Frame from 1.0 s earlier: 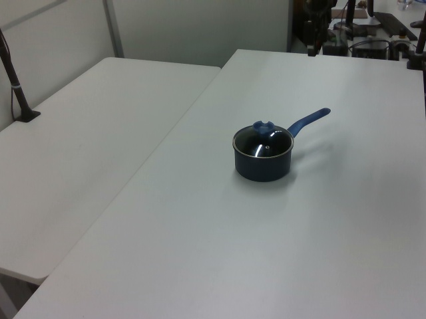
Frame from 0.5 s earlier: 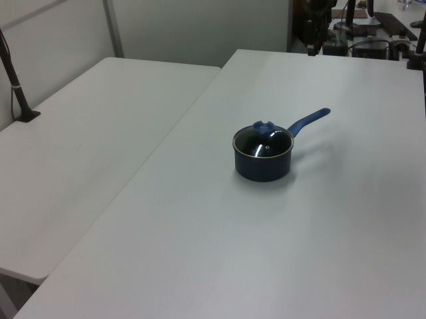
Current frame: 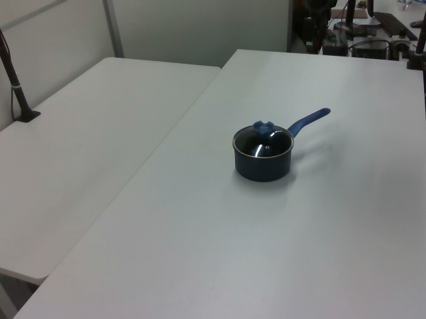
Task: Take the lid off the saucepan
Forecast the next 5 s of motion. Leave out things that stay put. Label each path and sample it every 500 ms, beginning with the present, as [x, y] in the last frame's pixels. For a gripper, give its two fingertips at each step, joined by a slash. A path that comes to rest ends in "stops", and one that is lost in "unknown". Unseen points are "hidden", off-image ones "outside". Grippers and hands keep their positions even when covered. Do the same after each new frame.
glass lid with blue knob: [263, 140] [263, 140] [263, 140] [263, 140] [263, 140] [263, 140] [262, 133] [270, 103] [303, 92] [322, 106] [320, 111]
gripper: [322, 39]/[311, 52] [318, 41]/[307, 54] [315, 46]/[305, 58] [299, 69]/[291, 82] [274, 104]/[269, 120] [263, 127]/[259, 142] [262, 122]/[258, 132] [269, 92]/[265, 102] [305, 79]/[302, 88] [322, 98]/[319, 106] [321, 100]/[318, 110]

